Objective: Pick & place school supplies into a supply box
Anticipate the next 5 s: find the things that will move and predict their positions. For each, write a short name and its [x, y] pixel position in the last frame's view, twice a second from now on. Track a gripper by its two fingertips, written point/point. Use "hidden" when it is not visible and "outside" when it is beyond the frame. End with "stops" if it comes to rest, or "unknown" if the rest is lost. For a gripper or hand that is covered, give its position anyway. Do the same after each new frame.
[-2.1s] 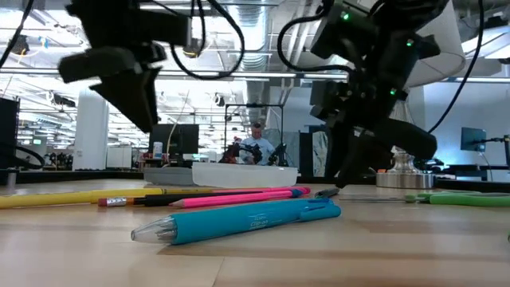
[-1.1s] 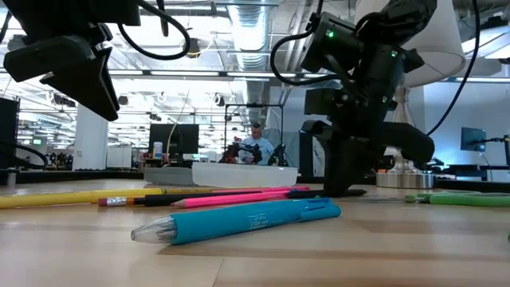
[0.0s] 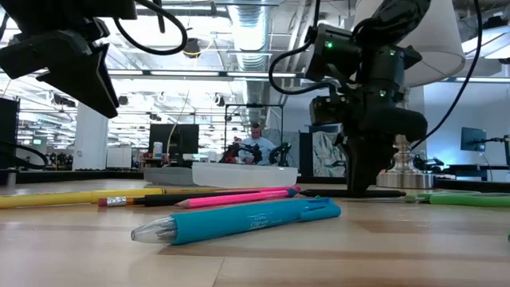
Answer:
black pen: [352, 194] [352, 194] [351, 194] [351, 194] [351, 194] [351, 194] [351, 194] [351, 194] [351, 186] [329, 164] [287, 140]
robot's left gripper: [116, 107]/[114, 114] [119, 104]/[117, 112] [119, 104]/[117, 112] [119, 104]/[117, 112] [119, 104]/[117, 112] [119, 104]/[117, 112] [119, 104]/[117, 112] [119, 105]/[117, 112] [119, 104]/[117, 112] [112, 118]/[109, 127] [112, 118]/[109, 127]
robot's right gripper: [365, 208]/[362, 208] [363, 208]/[362, 207] [363, 207]/[362, 207] [362, 206]/[360, 206] [362, 206]/[360, 206] [362, 206]/[360, 206] [361, 206]/[359, 206] [361, 206]/[359, 206] [358, 193]/[357, 193] [344, 173]/[343, 173] [278, 130]/[277, 128]

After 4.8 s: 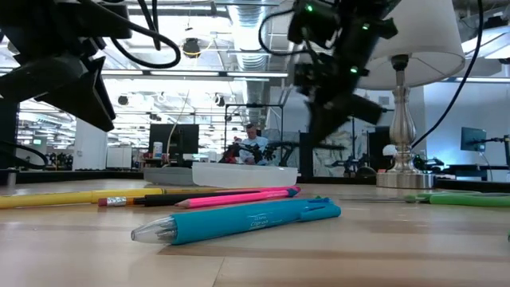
black pen: [308, 145] [257, 133] [261, 154] hidden hidden hidden hidden hidden hidden hidden hidden
robot's left gripper: [112, 118]/[109, 127] [112, 118]/[109, 126] [112, 118]/[110, 126] [112, 119]/[110, 128] [106, 139]/[100, 143] [114, 149]/[112, 147] [105, 175]/[105, 176] [92, 190]/[90, 193] [74, 211]/[72, 214] [58, 212]/[56, 214] [65, 211]/[61, 212]
robot's right gripper: [309, 146]/[308, 146] [261, 137]/[260, 136] [259, 154]/[258, 152] [259, 151]/[257, 143] [263, 103]/[259, 100] [301, 94]/[293, 93] [336, 112]/[325, 112] [335, 112]/[324, 111] [335, 112]/[324, 111] [334, 112]/[324, 112] [338, 113]/[328, 114]

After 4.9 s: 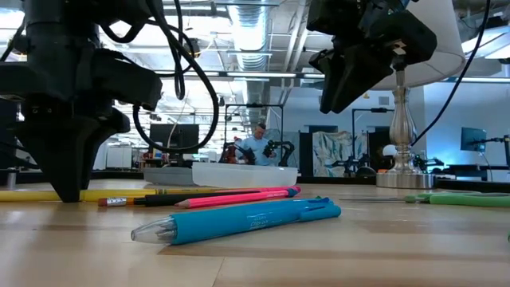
yellow marker: [74, 195] [73, 195] [73, 195] [73, 195] [73, 195] [73, 195] [85, 187] [127, 171] [191, 150] [254, 128] hidden
robot's left gripper: [64, 211]/[60, 213] [82, 209]/[76, 211] [79, 211]/[73, 213] [76, 212]/[72, 213] [74, 211]/[70, 213] [75, 211]/[70, 213] [79, 203]/[77, 204] [115, 163]/[113, 164] [191, 131]/[192, 132] [254, 129]/[256, 129] [247, 140]/[248, 140]
robot's right gripper: [334, 112]/[325, 112] [386, 152]/[375, 151] [391, 183]/[383, 178] [387, 181]/[379, 176] [385, 181]/[377, 176] [384, 180]/[375, 175] [383, 180]/[375, 175] [378, 179]/[371, 174] [373, 177]/[365, 172] [366, 174]/[359, 170] [362, 172]/[355, 167]

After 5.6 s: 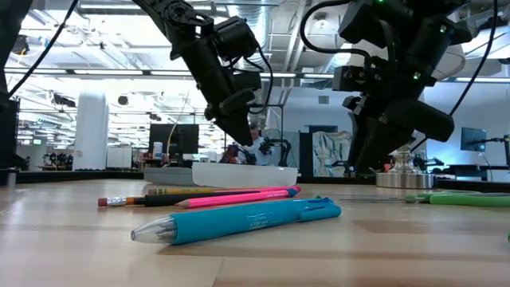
green pen: hidden hidden hidden hidden hidden hidden [469, 213] [461, 210] [451, 207] [442, 204] [437, 203]
robot's left gripper: [246, 144]/[250, 145] [225, 130]/[225, 132] [201, 126]/[198, 131] [206, 115]/[207, 119] [208, 112]/[209, 117] [208, 112]/[210, 117] [202, 114]/[203, 120] [186, 117]/[186, 123] [174, 111]/[172, 118] stops
robot's right gripper: [358, 170]/[351, 165] [359, 131]/[350, 129] [467, 130]/[438, 132] outside/[490, 180] outside/[507, 190] outside/[507, 230] [478, 231]/[471, 229] [461, 233]/[454, 231] [438, 211]/[435, 210] [432, 209]/[430, 209] [432, 209]/[429, 209]

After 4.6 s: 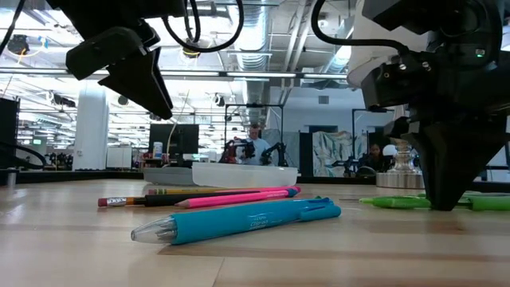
green pen: [440, 203] [436, 203] [421, 197] [359, 166] [298, 136] [258, 123] [256, 141] hidden hidden hidden hidden
robot's left gripper: [171, 108]/[170, 115] [171, 107]/[170, 115] [163, 110]/[162, 118] [153, 106]/[151, 115] [131, 87]/[128, 94] [121, 75]/[119, 83] [109, 98]/[108, 108] [109, 98]/[109, 108] [139, 112]/[139, 121] [187, 137]/[186, 145] [217, 160]/[219, 161]
robot's right gripper: [432, 209]/[430, 209] [432, 209]/[429, 209] [426, 207]/[423, 206] [368, 159]/[366, 159] [278, 122]/[278, 121] [256, 125]/[256, 124] [255, 142]/[255, 141] [255, 144]/[254, 140] [250, 92]/[247, 89] [306, 71]/[299, 70] [375, 66]/[361, 66]

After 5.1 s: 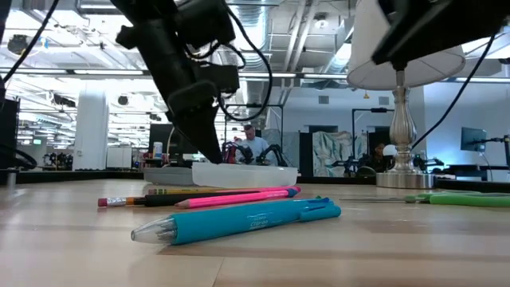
yellow pencil: [208, 191] [208, 191] [208, 191] [207, 191] [201, 190] [187, 190] [138, 192] [87, 194] stops
robot's left gripper: [217, 161]/[219, 162] [216, 163]/[218, 163] [215, 187]/[216, 189] [204, 204]/[204, 207] [194, 209]/[194, 209] [167, 214]/[167, 214] [80, 206]/[78, 207] [73, 205]/[70, 206] [75, 205]/[72, 206] [76, 205]/[74, 206] [84, 203]/[82, 204]
robot's right gripper: [390, 63]/[375, 62] [444, 38]/[426, 37] [454, 32]/[435, 32] [442, 32]/[426, 31] [425, 41]/[412, 40] [421, 45]/[409, 43] stops

